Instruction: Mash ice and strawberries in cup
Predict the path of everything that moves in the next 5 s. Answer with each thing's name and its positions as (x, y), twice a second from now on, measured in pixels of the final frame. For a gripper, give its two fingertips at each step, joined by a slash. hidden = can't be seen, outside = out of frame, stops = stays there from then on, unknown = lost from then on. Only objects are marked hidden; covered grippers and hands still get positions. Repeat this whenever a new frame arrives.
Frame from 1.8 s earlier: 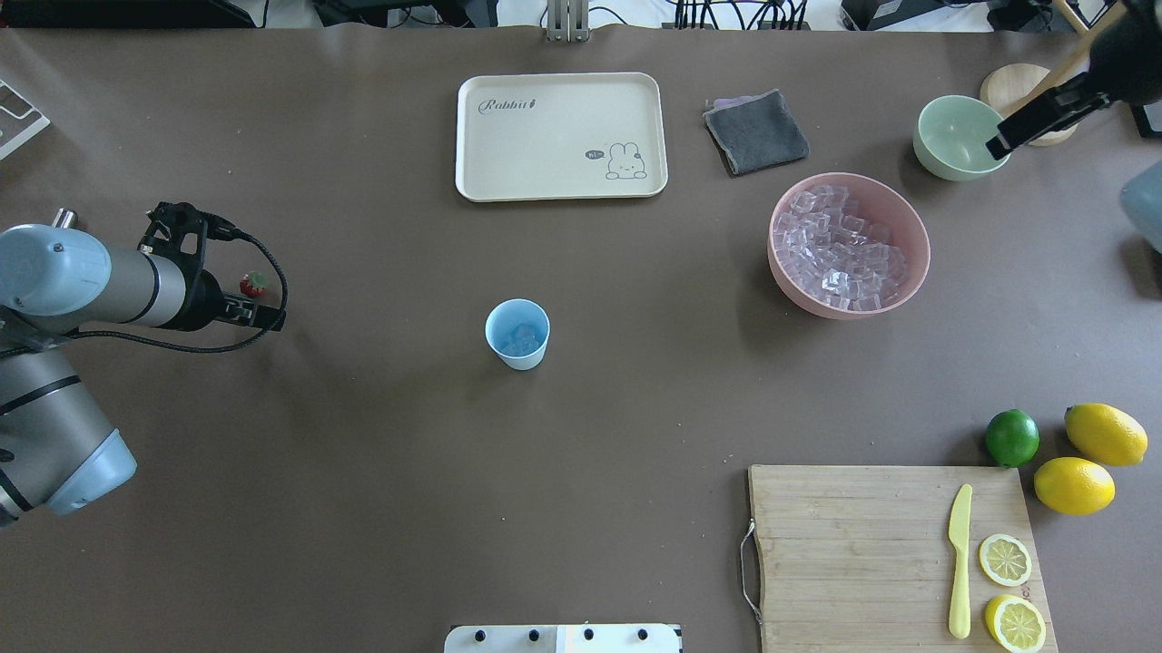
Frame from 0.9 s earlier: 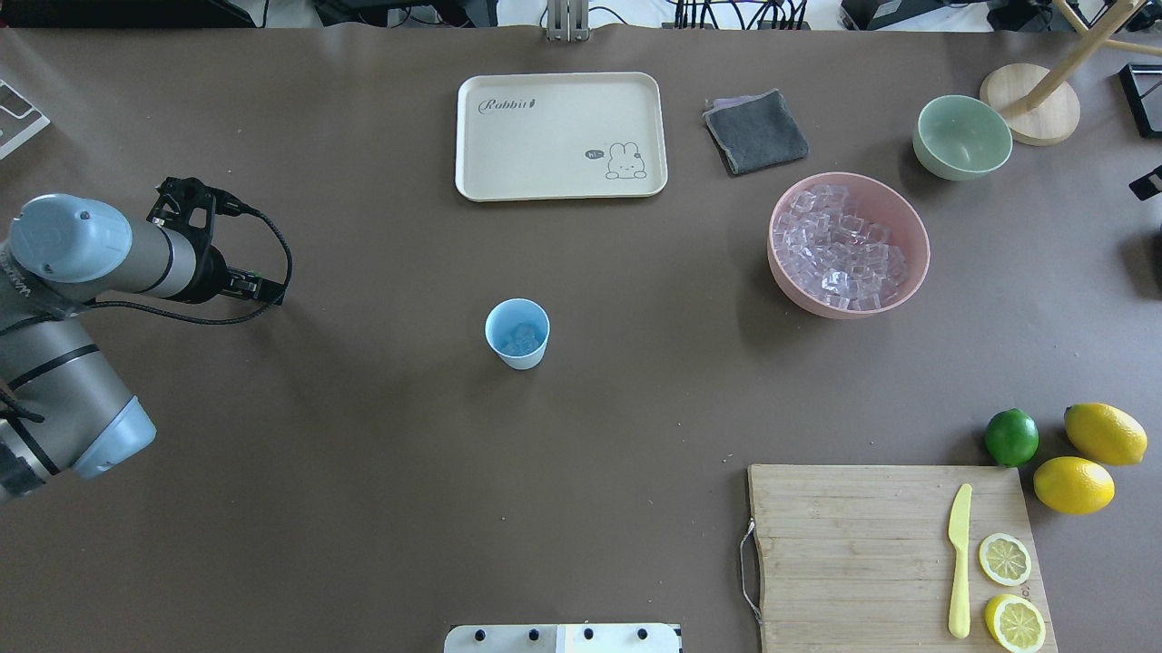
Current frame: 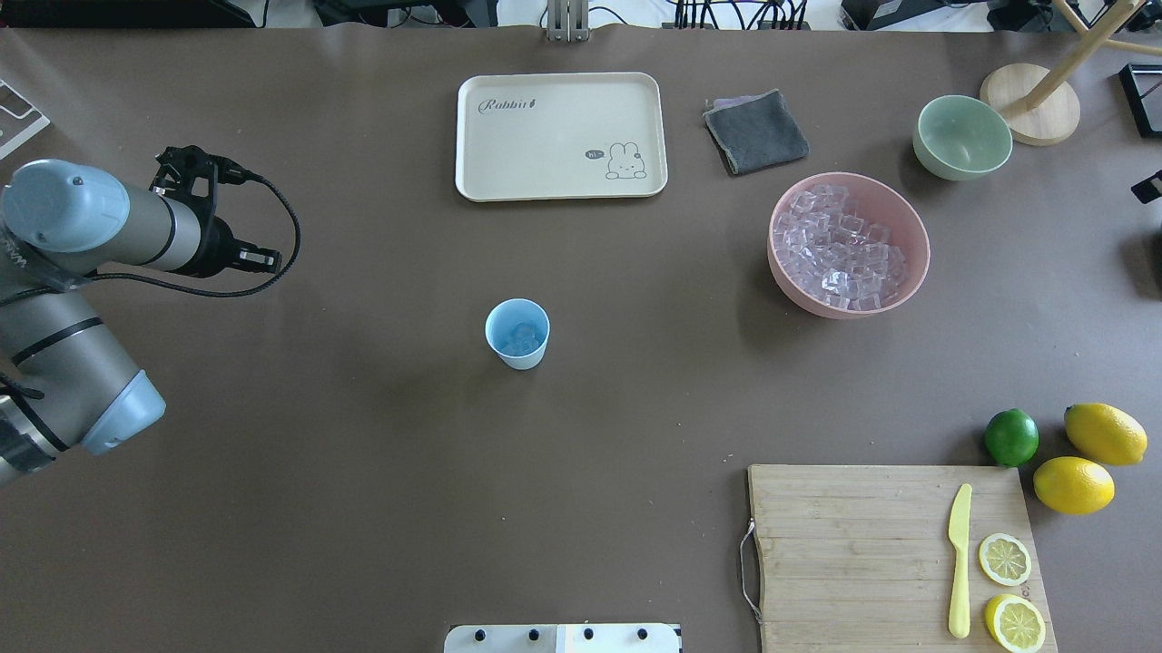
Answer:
red strawberry: hidden hidden (497, 298) hidden hidden hidden hidden (512, 337) stops
robot's left gripper: (257, 260)/(279, 265) (347, 209)/(373, 211) (501, 300)/(528, 298) (526, 346)/(552, 342) (498, 318)/(525, 316) (491, 308)/(518, 307) (466, 300)/(527, 300) (270, 192)/(343, 203) (81, 177)/(148, 196) (10, 219)/(74, 237) outside/(54, 259)
robot's right gripper: (1141, 196)/outside (1141, 196)/outside outside outside outside outside outside outside (1152, 245)/outside (1069, 242)/(1122, 211) (1043, 245)/(1095, 214)

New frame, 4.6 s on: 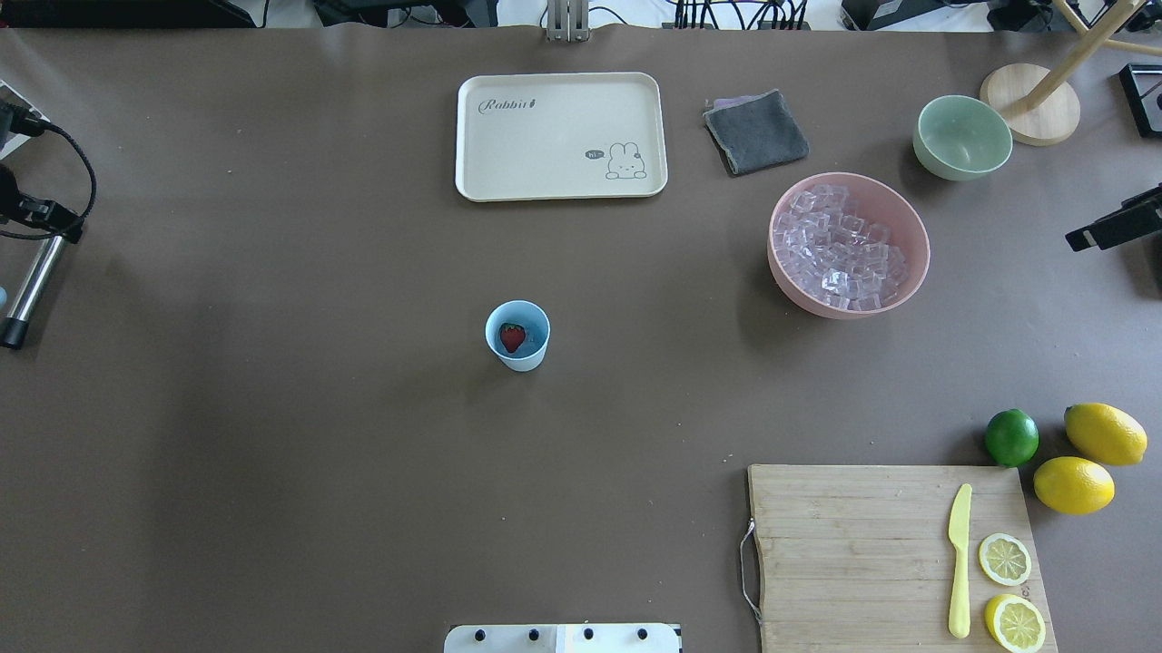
steel muddler with black tip: (38, 278) (33, 278) (27, 276) (31, 276) (31, 276) (73, 217) (116, 155) (174, 87) (312, 57) (444, 114) (478, 196)
robot's left gripper: (5, 223)/(70, 242) outside/(52, 261) (20, 255)/(41, 261) (29, 256)/(47, 261) (19, 253)/(60, 264) (38, 250)/(57, 256) (87, 185)/(106, 190) (159, 49)/(180, 51) (295, 0)/outside (453, 100)/(479, 99) (478, 197)/(502, 197)
robot's right gripper: (1058, 241)/(1111, 211) (1044, 246)/(1096, 216) (1050, 254)/(1103, 223) (1051, 254)/(1105, 223) (1052, 251)/(1106, 220) (1052, 250)/(1107, 219) (1051, 251)/(1105, 220) (1052, 256)/(1106, 227) (1076, 286)/(1129, 260) (1106, 307)/(1160, 284) (1135, 304)/outside

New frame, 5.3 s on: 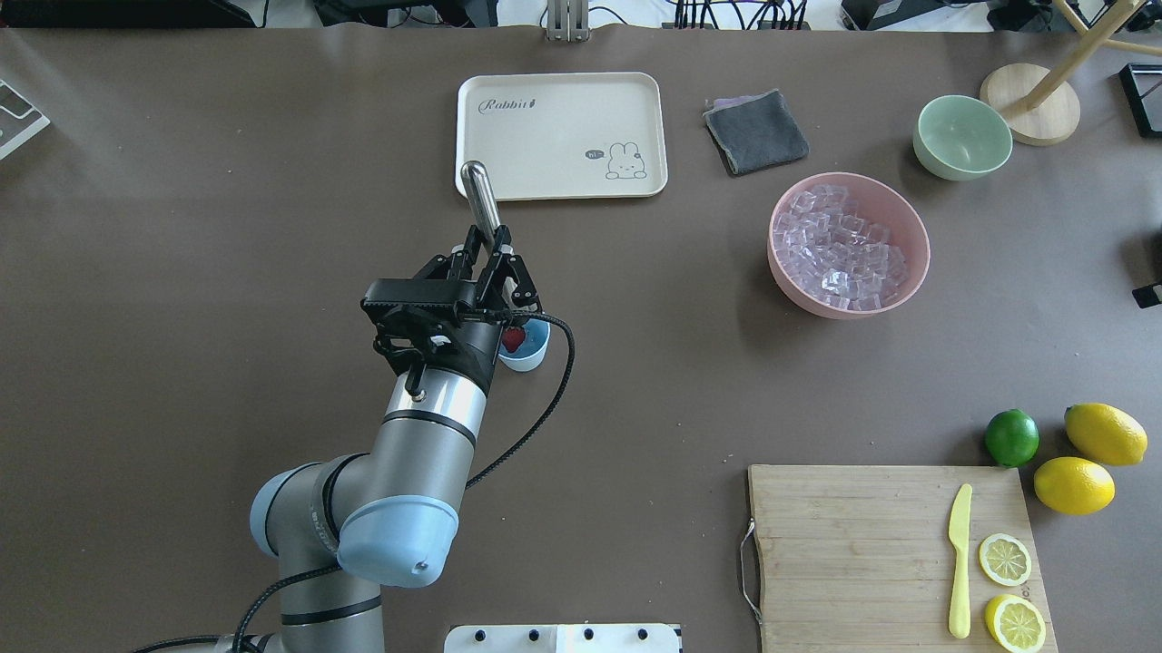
steel muddler with black tip: (496, 239) (499, 239) (502, 238) (504, 247) (503, 265) (501, 246) (395, 206) (222, 176) (65, 240) (17, 269) (18, 270)
robot's left gripper: (480, 228)/(504, 228) (482, 252)/(504, 253) (490, 220)/(515, 220) (492, 238)/(515, 239) (489, 253)/(511, 253) (488, 245)/(510, 245) (447, 128)/(469, 128) (229, 115)/(249, 115) (51, 222)/(71, 226) (5, 253)/(28, 261) outside
robot's right gripper: (1139, 300)/outside (1142, 299)/outside (1146, 300)/outside (1148, 300)/outside (1148, 299)/outside (1147, 298)/outside (1150, 301)/outside (1152, 300)/outside (1128, 274)/outside stops

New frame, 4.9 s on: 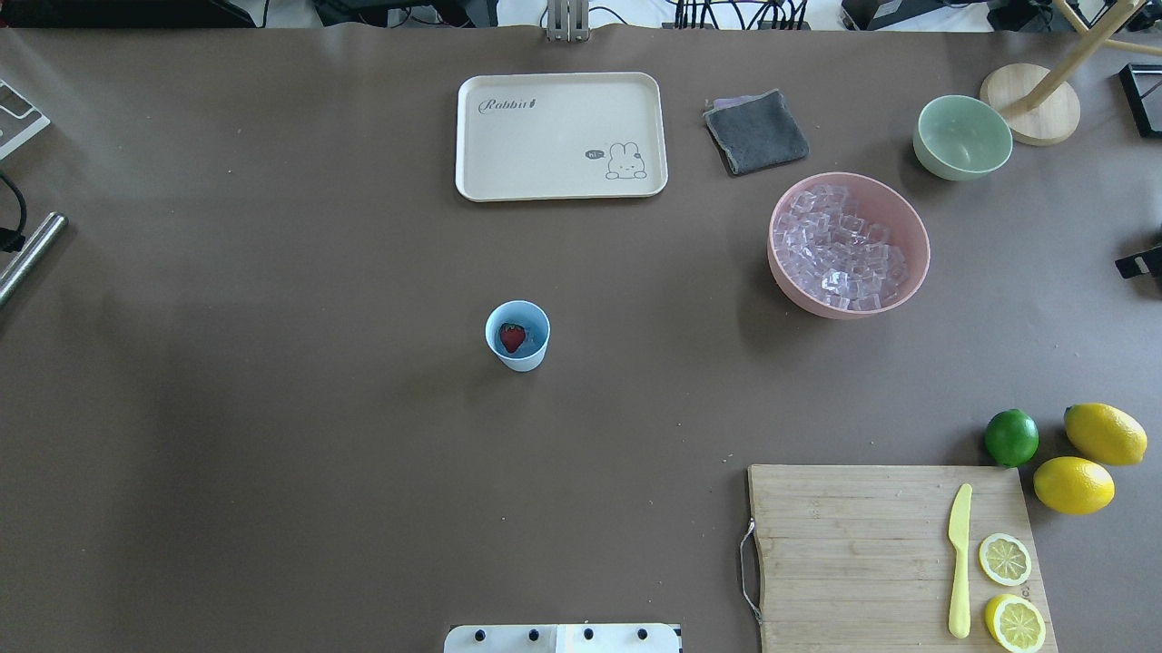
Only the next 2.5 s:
robot's left gripper: outside/(18, 241) outside outside outside outside outside
robot's right gripper: (1122, 270)/outside (1124, 272)/outside (1146, 278)/outside outside outside outside

